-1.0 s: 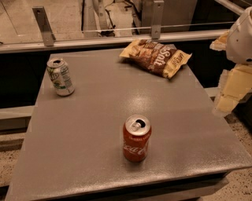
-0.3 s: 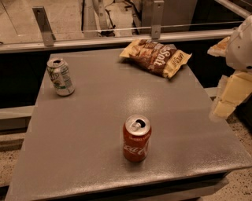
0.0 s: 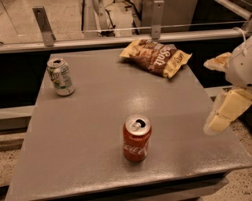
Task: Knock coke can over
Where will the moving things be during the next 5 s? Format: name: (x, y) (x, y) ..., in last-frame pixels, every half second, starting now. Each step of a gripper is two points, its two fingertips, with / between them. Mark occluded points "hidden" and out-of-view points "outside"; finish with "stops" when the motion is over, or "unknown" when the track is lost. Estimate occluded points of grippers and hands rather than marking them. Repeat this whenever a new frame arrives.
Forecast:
red Coca-Cola can: (137, 139) (137, 139) (137, 139) (137, 139) (137, 139) (134, 135) (131, 129) (120, 117) (106, 104) (104, 109) (104, 109)
robot gripper: (205, 64)/(207, 132) (189, 77)/(189, 145) (171, 85)/(165, 155) (157, 92)/(145, 162) (148, 98)/(132, 164) (145, 94)/(127, 157) (142, 84)/(121, 140) (136, 73)/(113, 123) (132, 69)/(107, 115) (136, 75)/(117, 123) (155, 76)/(140, 127)

